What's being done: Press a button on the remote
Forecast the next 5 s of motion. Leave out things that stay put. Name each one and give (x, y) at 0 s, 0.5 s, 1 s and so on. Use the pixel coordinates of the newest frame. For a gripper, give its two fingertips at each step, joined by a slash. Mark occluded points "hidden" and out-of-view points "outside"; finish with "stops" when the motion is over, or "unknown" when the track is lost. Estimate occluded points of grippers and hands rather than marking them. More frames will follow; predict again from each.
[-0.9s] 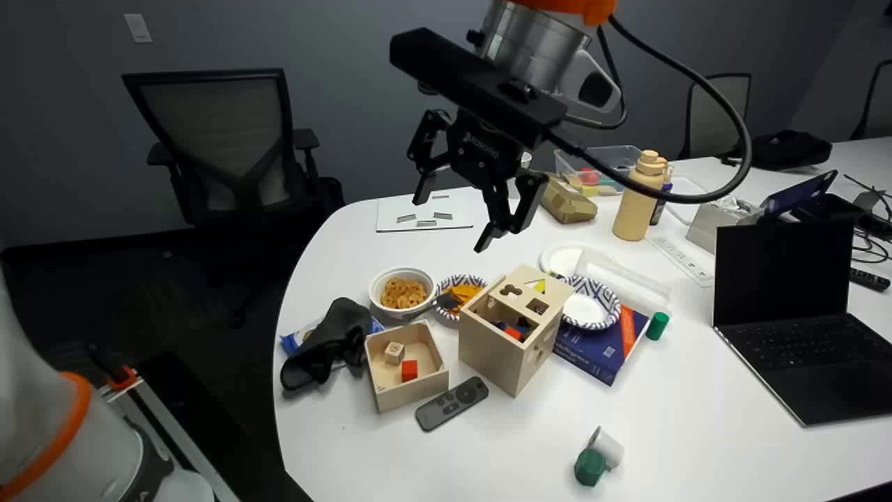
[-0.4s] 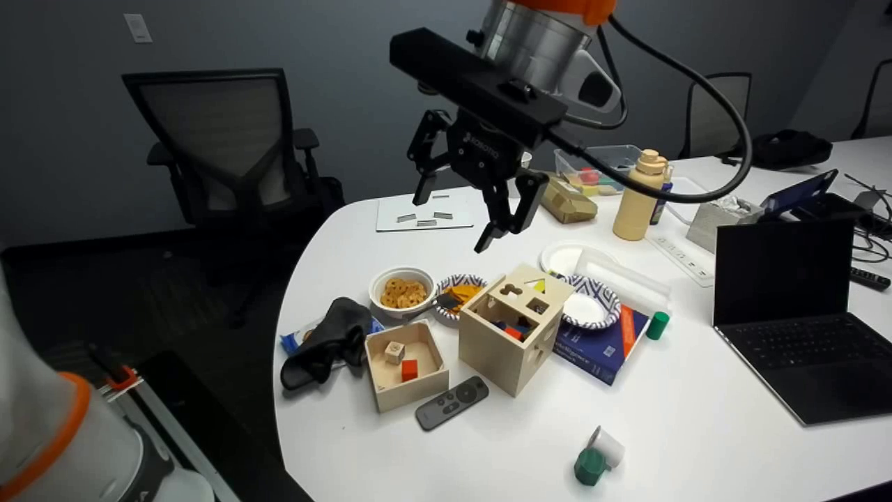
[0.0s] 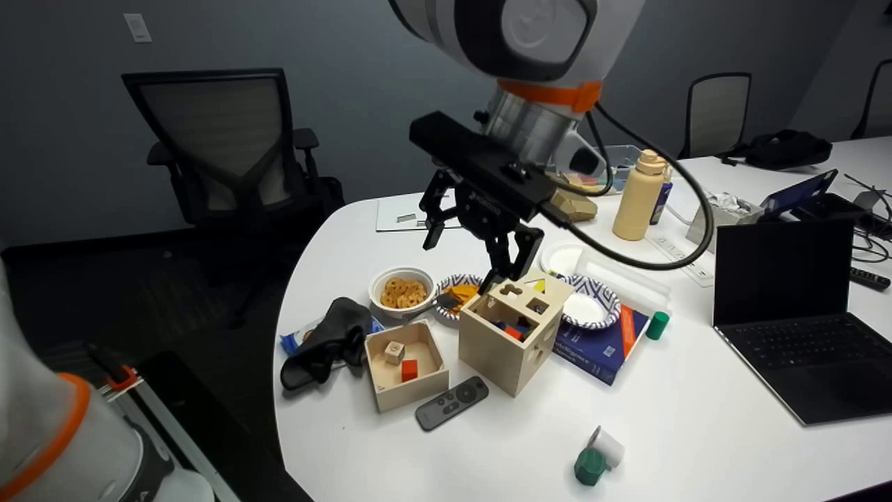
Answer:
gripper: (482, 292)/(431, 251) (493, 345)/(453, 307) (487, 379)/(456, 341) (467, 385)/(456, 370) (459, 386)/(459, 386) (458, 389)/(458, 389) (461, 394)/(461, 393) (462, 395)/(462, 394) (464, 385)/(463, 385) (473, 339)/(473, 339) (466, 327)/(465, 326)

